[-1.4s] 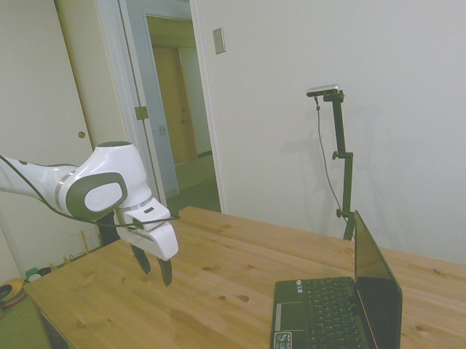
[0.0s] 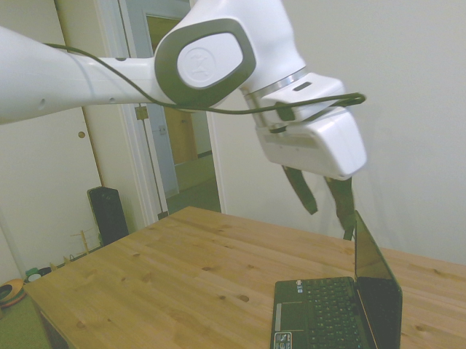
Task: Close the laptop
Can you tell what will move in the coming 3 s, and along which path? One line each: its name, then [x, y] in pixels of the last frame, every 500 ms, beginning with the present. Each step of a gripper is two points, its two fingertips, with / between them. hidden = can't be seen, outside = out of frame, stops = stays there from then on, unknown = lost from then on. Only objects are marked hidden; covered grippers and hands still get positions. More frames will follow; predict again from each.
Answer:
black laptop: [344, 306] [344, 306] [344, 306] [342, 307] [341, 307] [340, 307] [326, 311]
gripper: [364, 229]/[328, 212] outside/[415, 254] [454, 272]/[404, 250] [428, 279]/[390, 259] [409, 276]/[388, 264] [396, 277]/[394, 276] [330, 260]/[330, 260]

